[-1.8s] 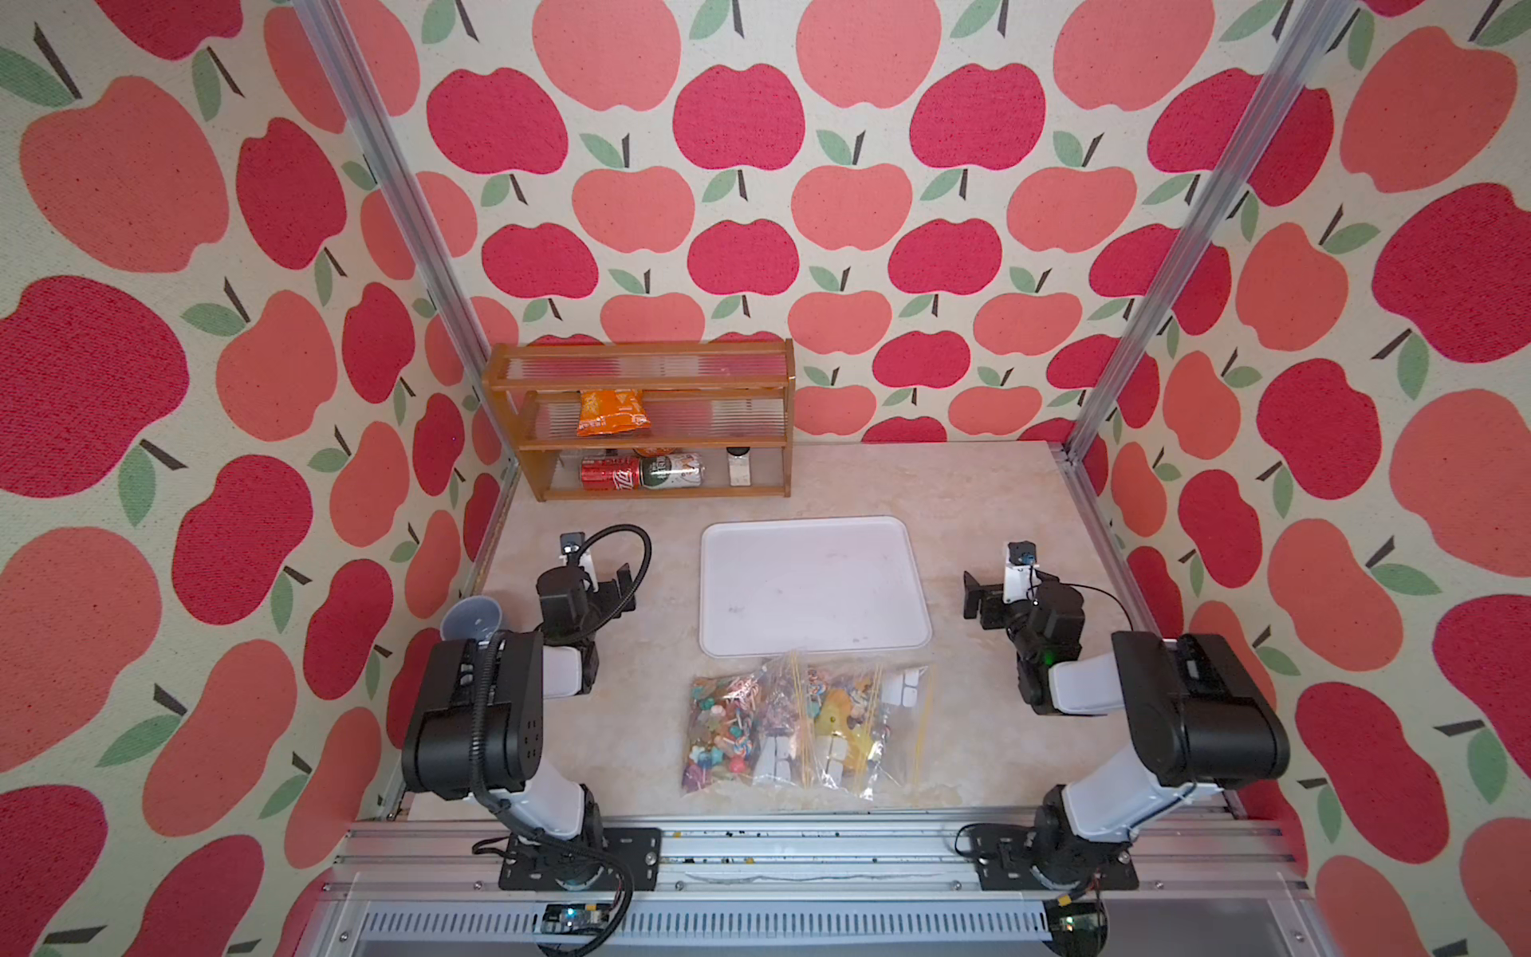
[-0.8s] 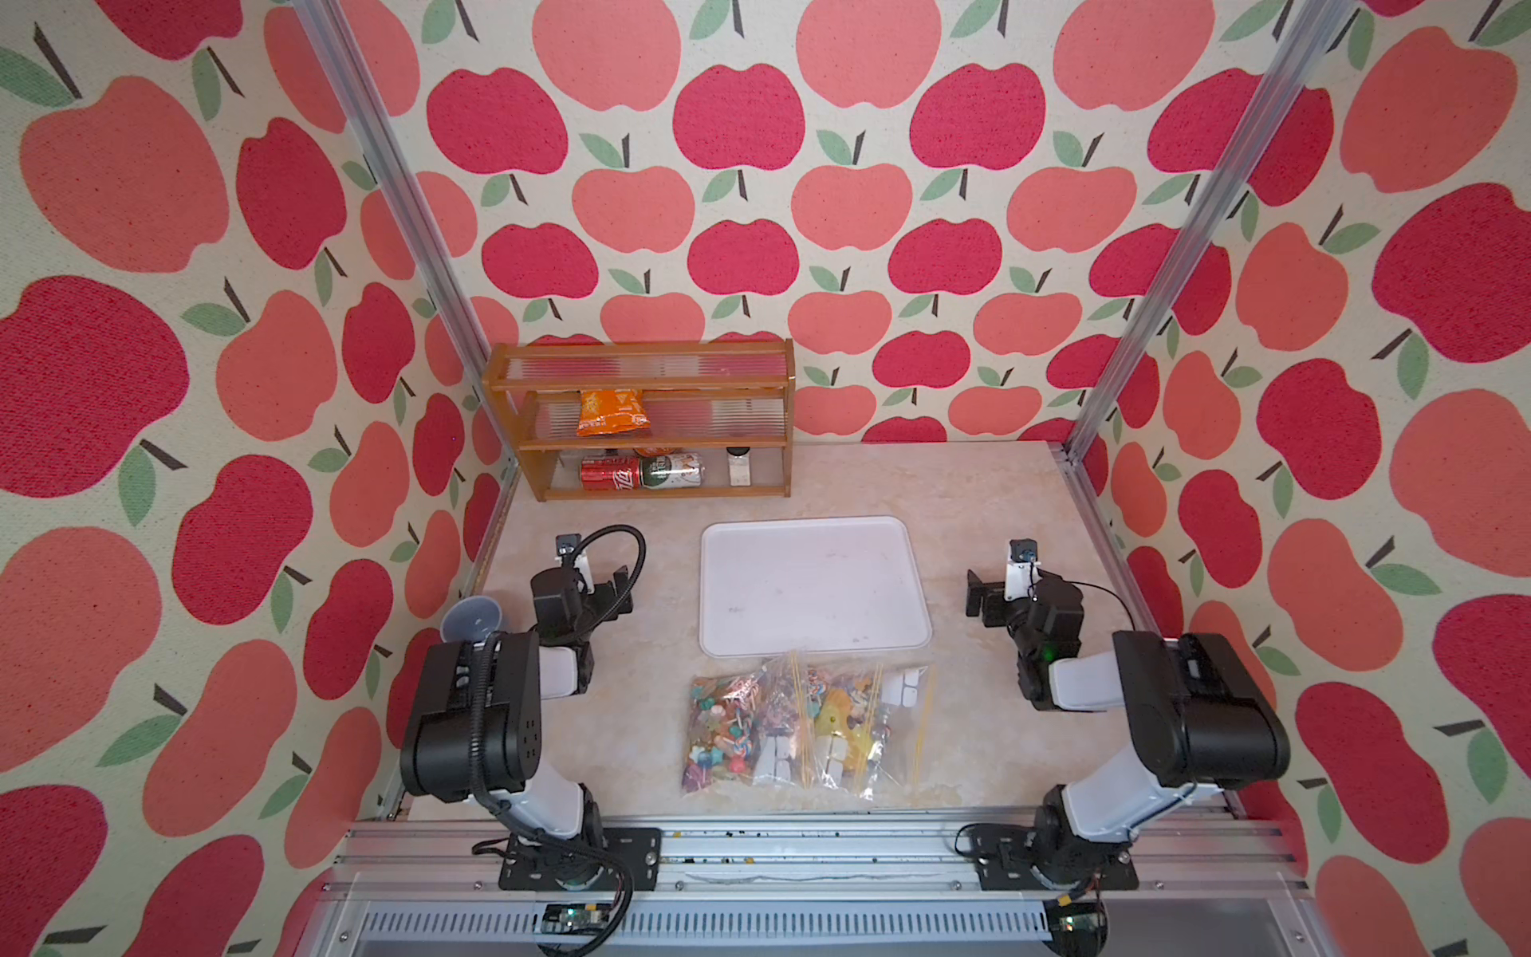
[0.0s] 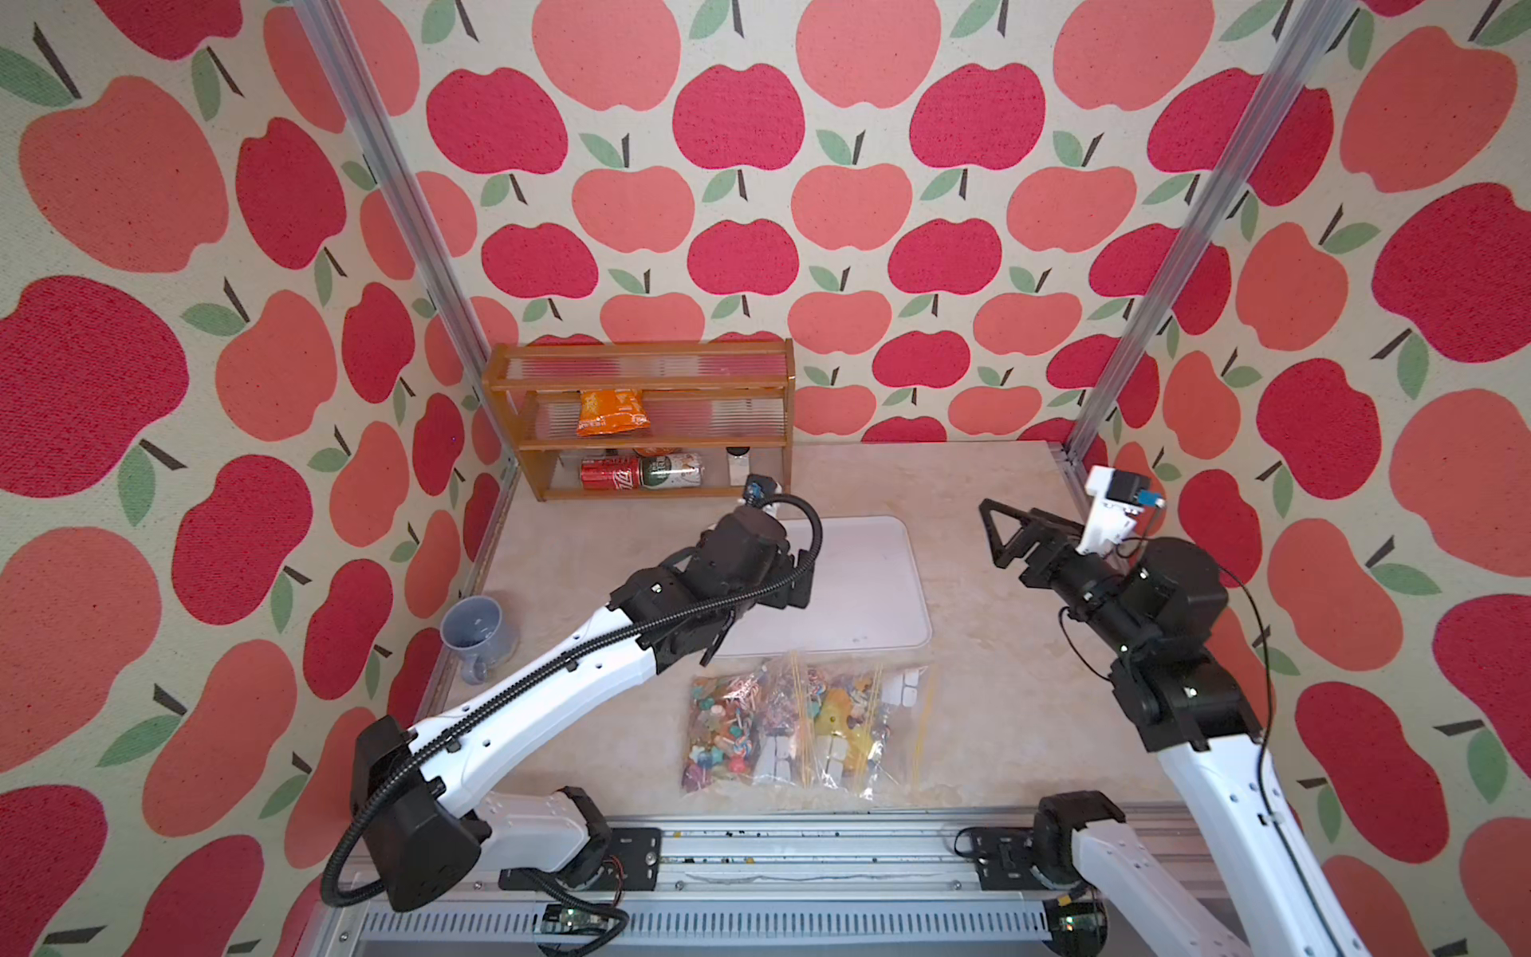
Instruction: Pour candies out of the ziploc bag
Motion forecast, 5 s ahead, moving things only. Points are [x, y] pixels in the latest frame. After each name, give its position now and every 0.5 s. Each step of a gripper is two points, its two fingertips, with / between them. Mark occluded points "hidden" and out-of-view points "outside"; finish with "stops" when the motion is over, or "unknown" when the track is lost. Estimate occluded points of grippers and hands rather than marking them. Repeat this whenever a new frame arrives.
robot's left gripper: [737, 539]/[804, 553] [752, 673]/[801, 678] [765, 693]/[799, 693] [779, 697]/[808, 697] [782, 702]/[806, 702] stops
robot's right gripper: [982, 508]/[1027, 516] [889, 672]/[925, 664] [844, 703]/[865, 694] [816, 690]/[828, 686] [808, 699]/[819, 695] [807, 699]/[809, 698] stops

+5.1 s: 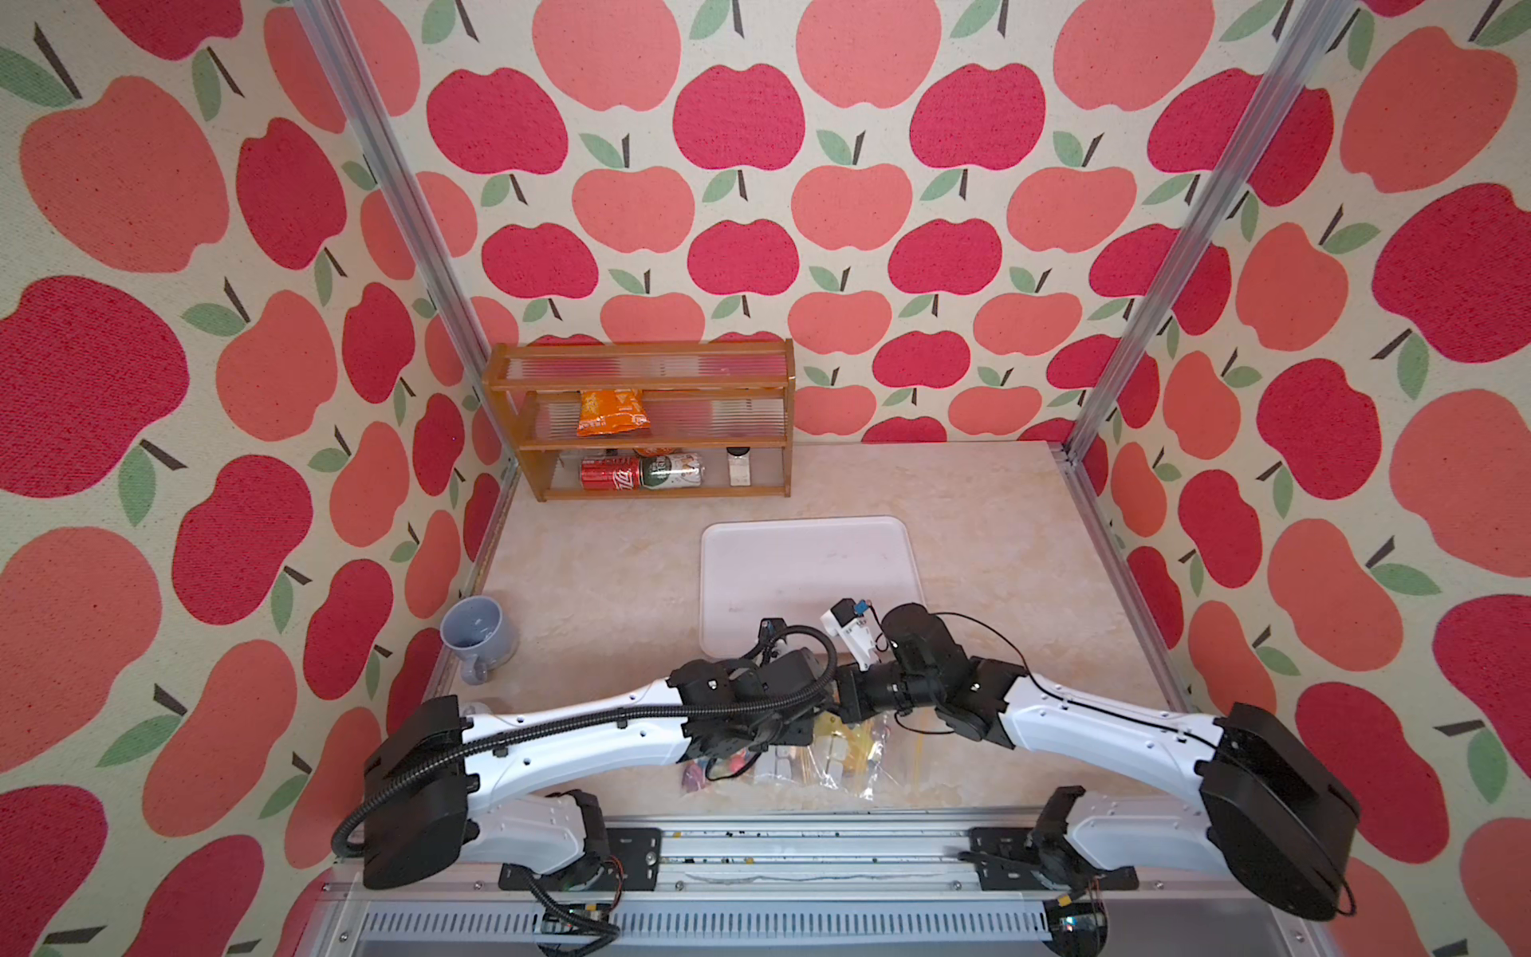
robot's left gripper: [786, 713]/[803, 713] [782, 714]/[799, 714] [787, 713]/[797, 713] [787, 712]/[789, 712] [785, 712]/[787, 712] [783, 712]/[785, 712] [781, 712]/[783, 712] [770, 703]/[772, 703] [758, 704]/[761, 704] [788, 704]/[818, 707] [790, 712]/[813, 715]

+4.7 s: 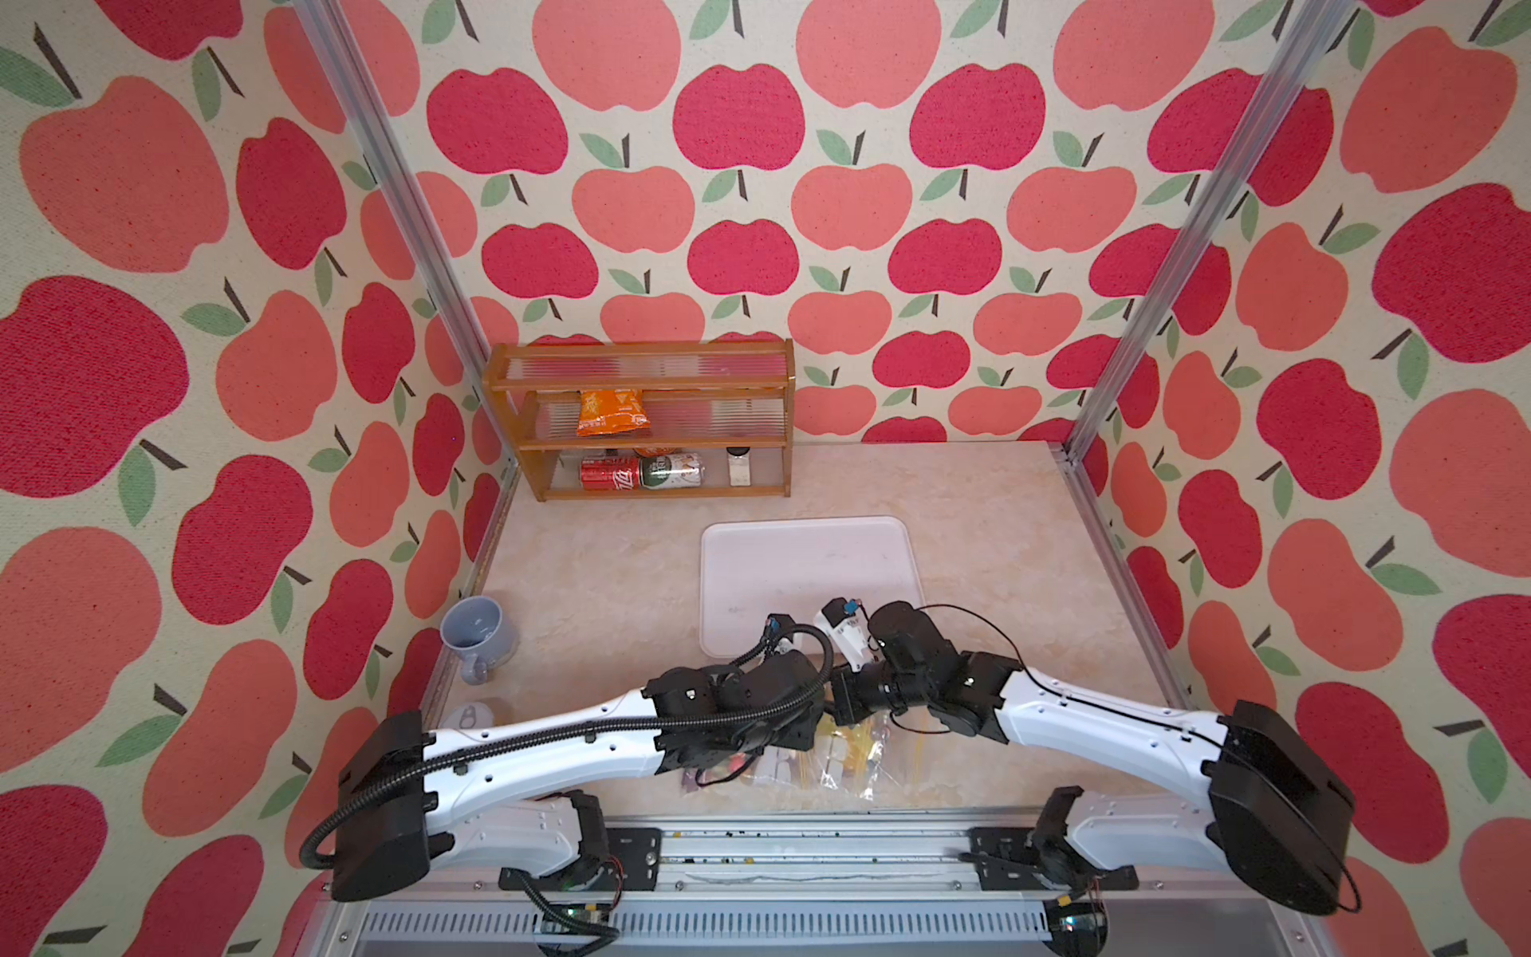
robot's left gripper: [794, 707]/[818, 711] [789, 711]/[809, 714] [784, 710]/[801, 712] [783, 711]/[800, 713] [780, 713]/[797, 714] [773, 713]/[789, 714] [776, 717]/[783, 717] [741, 705]/[743, 705] [744, 694]/[746, 695] [702, 666]/[746, 665] [657, 703]/[703, 680]
robot's right gripper: [799, 695]/[799, 695] [797, 694]/[797, 694] [796, 693]/[796, 693] [795, 694]/[795, 694] [795, 695]/[795, 695] [793, 694]/[793, 694] [790, 699]/[790, 699] [812, 696]/[812, 696] [815, 689]/[815, 689] [819, 685]/[848, 672] [769, 700]/[801, 681]

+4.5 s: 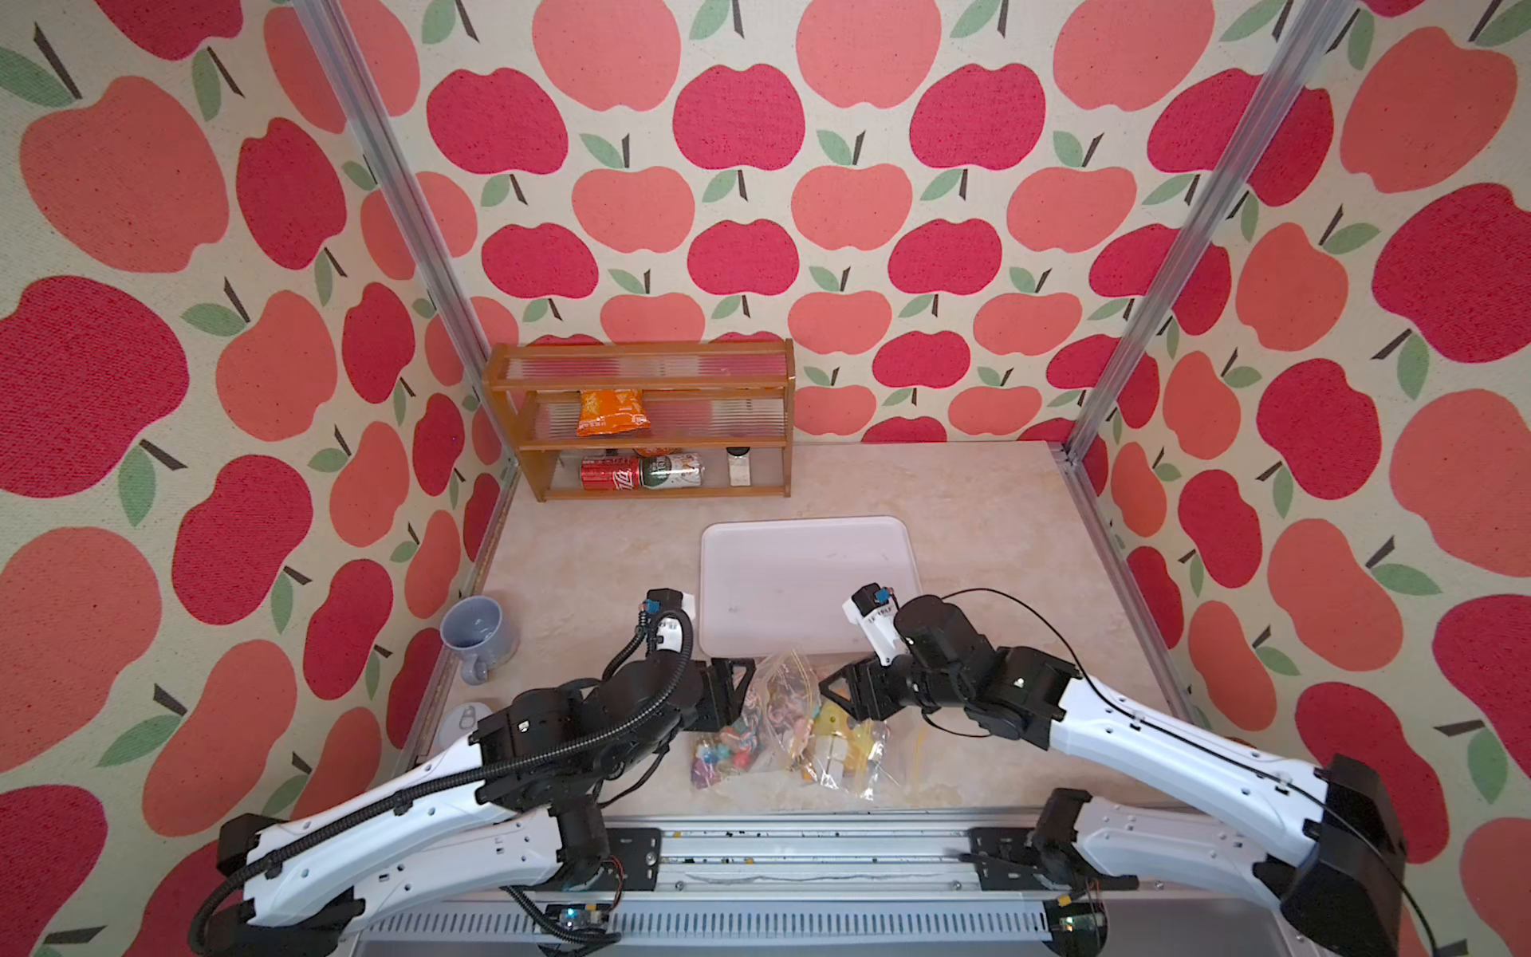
ziploc bag of colorful candies: [754, 723] [749, 723] [751, 721] [761, 719] [767, 718] [770, 718] [773, 718] [778, 718] [783, 717] [777, 707] [765, 692]
ziploc bag of small multicolored candies: [823, 718] [823, 718] [825, 718] [830, 718] [834, 718] [837, 718] [840, 718] [845, 718] stops
ziploc bag of yellow candies: [854, 737] [854, 737] [856, 737] [861, 739] [866, 739] [870, 739] [874, 739] [879, 739] [889, 740] stops
colorful candies: [730, 730] [730, 730] [734, 728] [746, 724] [753, 723] [757, 723] [761, 723] [766, 723] [773, 722] [766, 711] [752, 697]
robot's left gripper: [708, 668]/[750, 667] [657, 701]/[703, 679] [665, 727]/[706, 700] [675, 725]/[714, 699] [701, 709]/[732, 688] [730, 697]/[742, 689] [735, 698]/[737, 697] [711, 731]/[742, 707] [744, 723]/[762, 711] [756, 716]/[759, 714] [725, 693]/[728, 690]
robot's right gripper: [818, 686]/[845, 674] [773, 696]/[804, 676] [750, 704]/[769, 697] [803, 673]/[803, 673] [816, 693]/[817, 693] [818, 690]/[818, 690] [818, 689]/[818, 689] [820, 688]/[821, 688] [821, 687]/[821, 687] [821, 687]/[821, 687] [801, 655]/[801, 655]

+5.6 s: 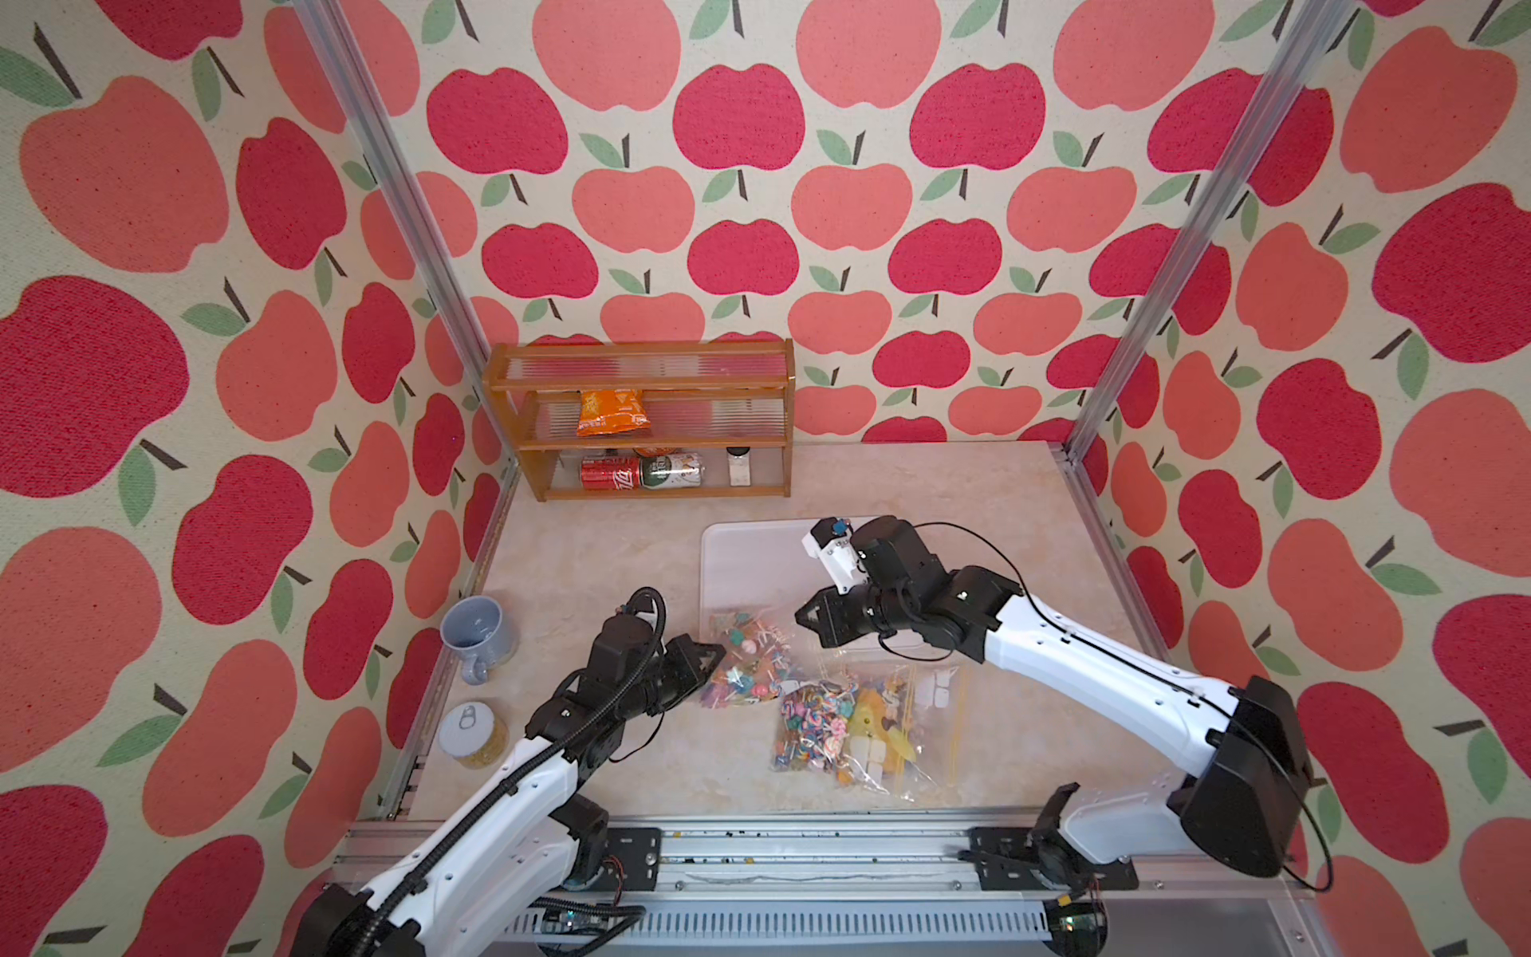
ziploc bag of colorful candies: [754, 656] [764, 620] [770, 591] [772, 581] [788, 575] [795, 571] [800, 567] [804, 562] [805, 566] [802, 565] [792, 564]
colorful candies: [742, 663] [749, 625] [754, 596] [756, 584] [773, 576] [784, 572] [793, 570] [801, 567] stops
robot's left gripper: [717, 656]/[719, 654] [722, 609]/[725, 606] [732, 578]/[735, 576] [735, 555]/[738, 553] [751, 547]/[754, 545] [766, 521]/[769, 519] [774, 516]/[777, 515] [779, 516]/[782, 514] [777, 512]/[780, 511] [765, 509]/[768, 507] [758, 510]/[761, 508]
robot's right gripper: [796, 617]/[796, 617] [802, 576]/[802, 576] [812, 569]/[813, 569] [816, 562]/[816, 562] [834, 553]/[834, 553] [846, 546]/[846, 546] [848, 548]/[849, 548] [846, 550]/[847, 550] [845, 544]/[846, 544] [839, 539]/[840, 539] [830, 541]/[830, 541]

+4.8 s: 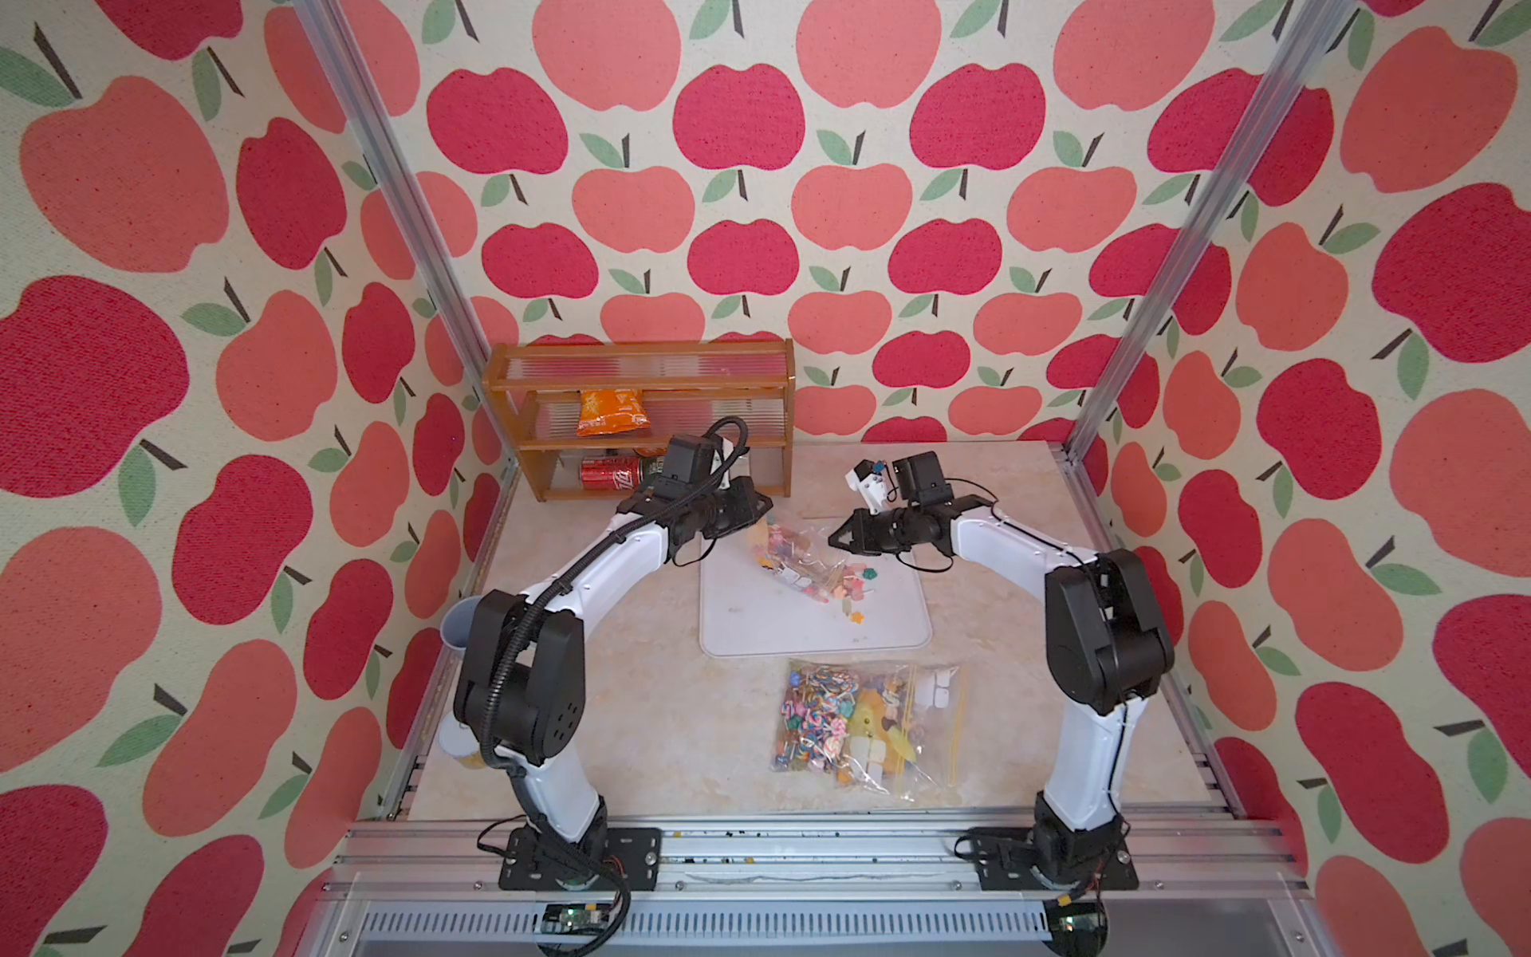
ziploc bag of colorful candies: [797, 562] [785, 565] [775, 567] [771, 567] [768, 567] [766, 567] [765, 564] stops
robot's left gripper: [763, 505]/[767, 504] [745, 512]/[749, 511] [733, 515]/[737, 513] [731, 516]/[734, 514] [728, 514]/[732, 512] [727, 514]/[730, 512] [725, 510]/[729, 508] [721, 506]/[724, 505] [716, 501]/[719, 499] stops
robot's right gripper: [833, 539]/[833, 539] [819, 543]/[819, 543] [811, 540]/[811, 540] [808, 541]/[808, 541] [805, 541]/[805, 541] [803, 541]/[804, 541] [800, 539]/[800, 539] [796, 534]/[796, 534] stops

